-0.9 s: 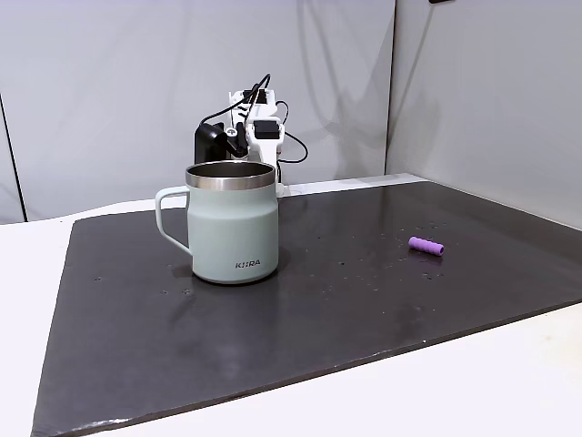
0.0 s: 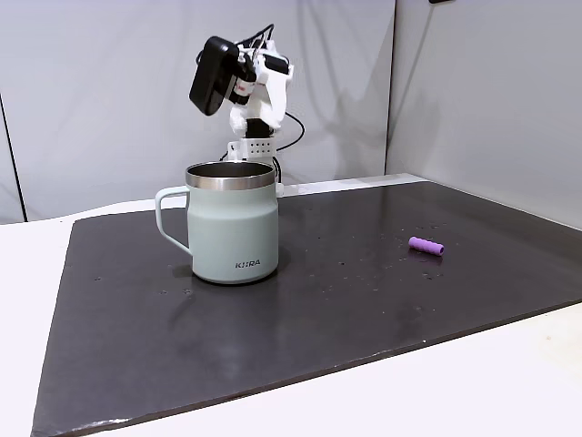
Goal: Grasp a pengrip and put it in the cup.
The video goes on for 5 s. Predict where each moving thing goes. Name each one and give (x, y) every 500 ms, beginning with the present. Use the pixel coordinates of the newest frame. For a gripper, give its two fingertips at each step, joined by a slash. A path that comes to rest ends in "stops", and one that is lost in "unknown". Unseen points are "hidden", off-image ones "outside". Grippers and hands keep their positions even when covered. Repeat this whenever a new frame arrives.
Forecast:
purple pen grip: (426, 246) (426, 246) (426, 246) (426, 246) (426, 246) (426, 246) (416, 248) (412, 216) (366, 129) (311, 98) (272, 118)
white robot gripper: (274, 128)/(278, 125) (298, 80)/(304, 73) (338, 136)/(356, 130) (378, 192)/(409, 188) (404, 231)/(437, 223) (404, 253)/(435, 246) (409, 256)/(425, 250) (411, 225)/(421, 218) (364, 136)/(376, 125) (307, 102)/(320, 91) (264, 120)/(277, 113)

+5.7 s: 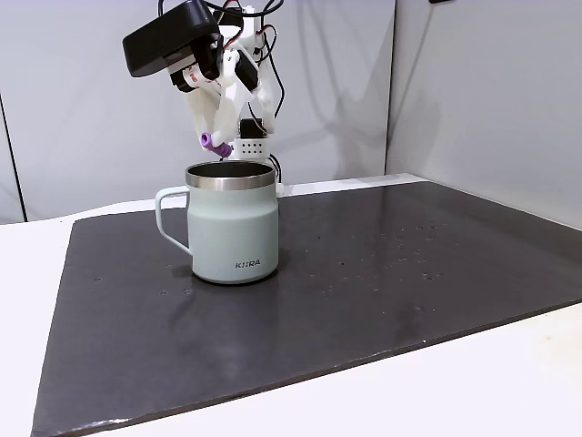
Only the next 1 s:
white robot gripper: (206, 146)/(217, 145) (208, 142)/(232, 135) (211, 138)/(246, 125)

